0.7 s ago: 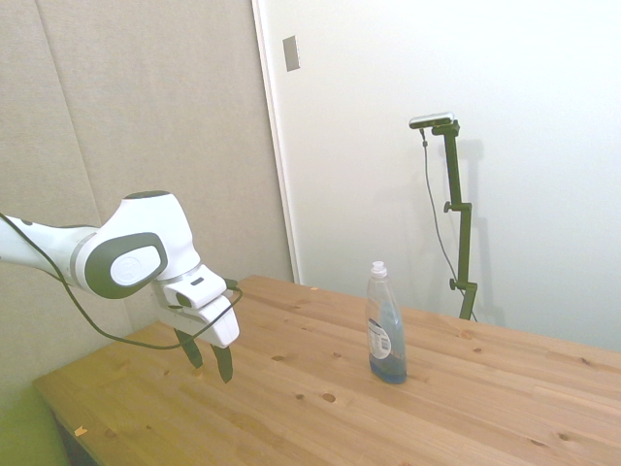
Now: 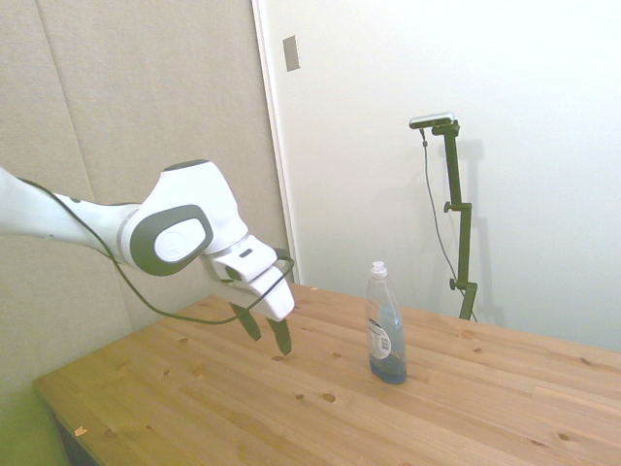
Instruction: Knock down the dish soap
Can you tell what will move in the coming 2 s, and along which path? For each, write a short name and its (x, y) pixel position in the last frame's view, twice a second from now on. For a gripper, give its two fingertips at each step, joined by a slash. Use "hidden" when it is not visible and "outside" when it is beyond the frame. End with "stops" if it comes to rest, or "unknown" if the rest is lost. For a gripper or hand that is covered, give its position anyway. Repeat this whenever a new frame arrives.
clear blue dish soap bottle: (385, 331) (385, 331) (385, 331) (391, 329) (429, 329)
gripper: (285, 346)/(259, 333) (340, 328)/(313, 316) (359, 322)/(339, 315) (385, 308)/(376, 305) (423, 293)/(423, 293)

